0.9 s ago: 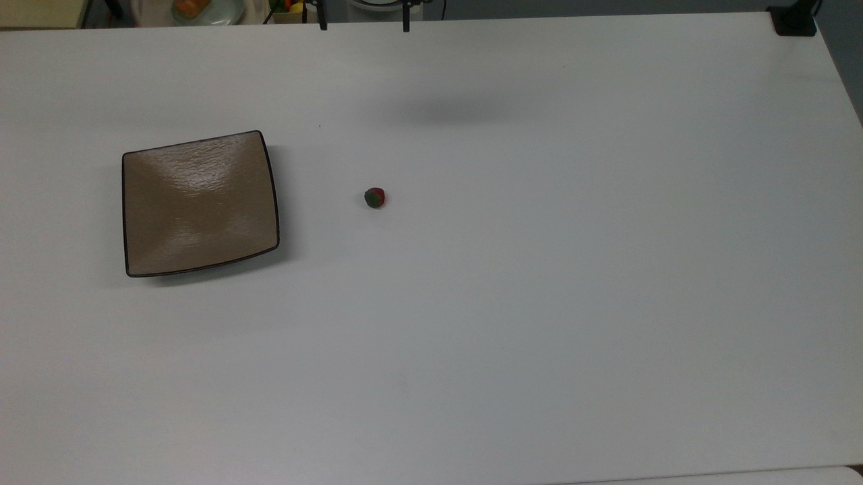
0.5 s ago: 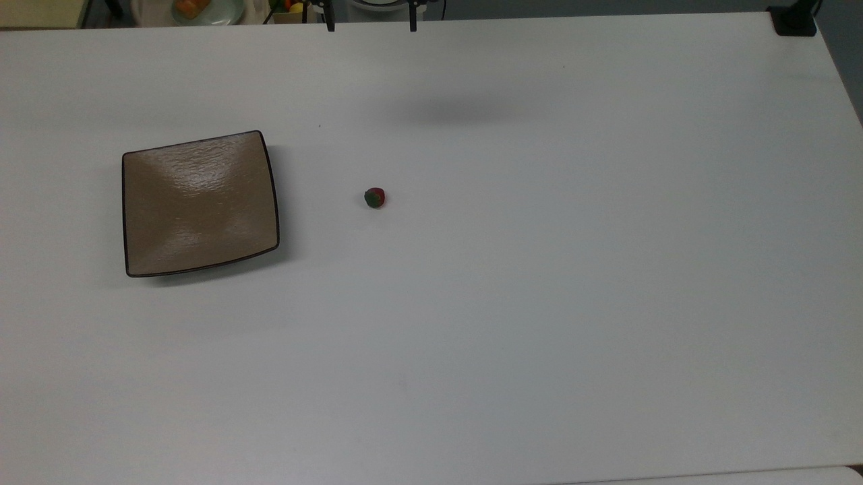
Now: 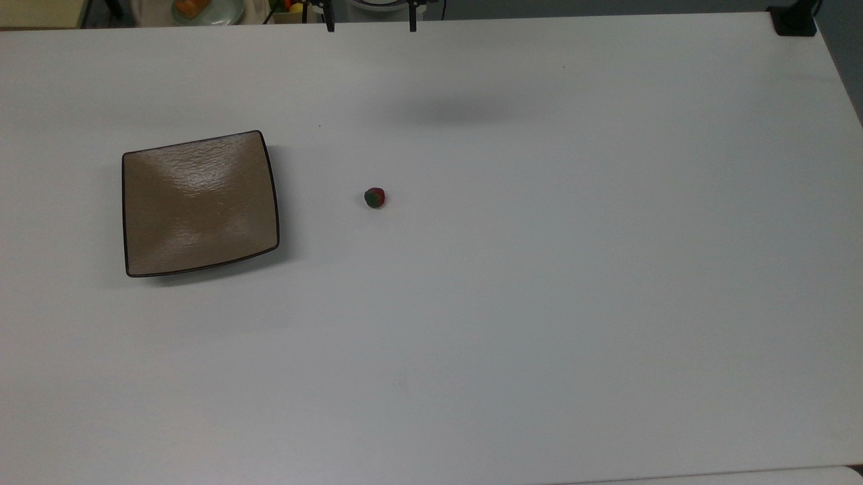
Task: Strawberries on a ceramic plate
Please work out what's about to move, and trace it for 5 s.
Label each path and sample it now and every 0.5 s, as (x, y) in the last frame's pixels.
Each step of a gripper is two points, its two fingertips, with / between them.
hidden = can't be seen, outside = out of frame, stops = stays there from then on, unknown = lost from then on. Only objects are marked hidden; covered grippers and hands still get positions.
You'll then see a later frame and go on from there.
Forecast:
red strawberry: (375, 198) (375, 198) (375, 198) (375, 198) (375, 198) (375, 198) (375, 198) (375, 198) (375, 197) (372, 193) (358, 133)
gripper: (335, 27)/(409, 26) (327, 50)/(394, 31) (310, 81)/(373, 57) (305, 130)/(365, 109) (310, 171)/(366, 150) (327, 199)/(379, 177) (338, 205)/(389, 182) (350, 212)/(396, 190) (357, 212)/(388, 196) (362, 204)/(380, 195) (348, 140)/(368, 131)

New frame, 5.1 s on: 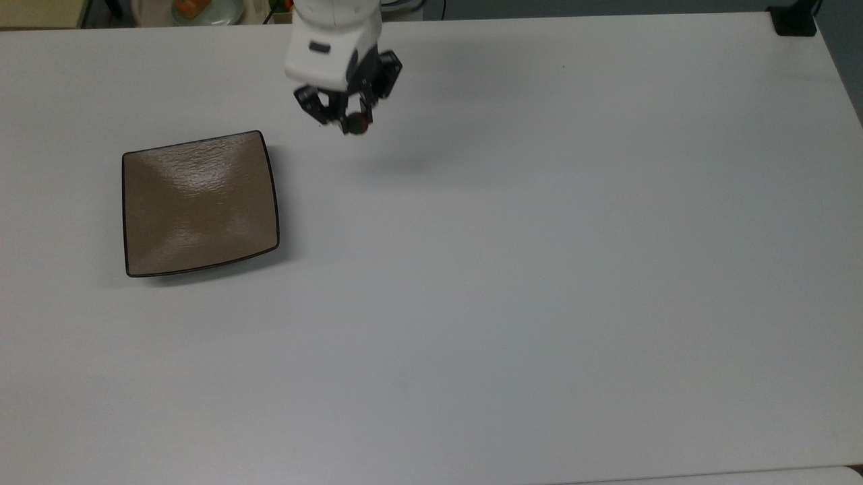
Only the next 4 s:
red strawberry: (356, 124) (314, 64) (239, 76) (194, 126) (189, 180) (200, 210) (210, 210) (214, 197) (210, 202)
gripper: (343, 129)/(364, 120) (306, 70)/(330, 63) (238, 71)/(263, 66) (179, 127)/(204, 124) (178, 187)/(202, 183) (190, 223)/(212, 220) (174, 222)/(225, 214) (162, 147)/(231, 141) (183, 55)/(256, 55)

